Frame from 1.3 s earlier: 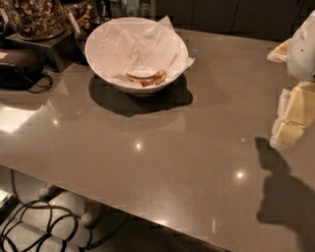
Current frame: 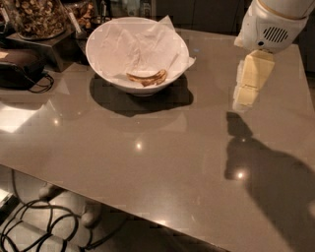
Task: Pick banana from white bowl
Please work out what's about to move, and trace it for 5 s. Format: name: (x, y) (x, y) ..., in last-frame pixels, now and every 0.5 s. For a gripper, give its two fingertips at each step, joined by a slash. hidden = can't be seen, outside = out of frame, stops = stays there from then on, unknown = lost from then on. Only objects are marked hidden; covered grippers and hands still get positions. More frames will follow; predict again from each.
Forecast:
robot gripper: (239, 109)/(236, 44) (233, 105)/(231, 41) (220, 95)/(220, 37) (203, 81)/(206, 27) (190, 75)/(193, 25) (173, 72)/(174, 25) (159, 71)/(158, 26) (153, 73)/(152, 31) (150, 78)/(149, 38) (148, 84)/(147, 48) (146, 86)/(146, 55)

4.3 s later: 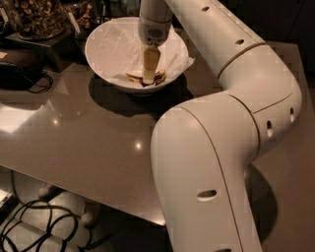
overripe brown banana: (147, 79) (147, 79) (147, 79) (147, 79) (147, 78) (148, 77) (149, 73) (151, 67) (151, 64) (150, 62) (147, 60)
robot gripper: (148, 83)/(148, 45) (146, 85)/(147, 53) (146, 86)/(146, 60) (146, 86)/(147, 67) (147, 86)/(148, 70) (148, 86)/(149, 74) (149, 82)/(150, 72) (151, 76)/(152, 66) (153, 73)/(154, 63) (152, 72)/(153, 62) (149, 73)/(150, 62)

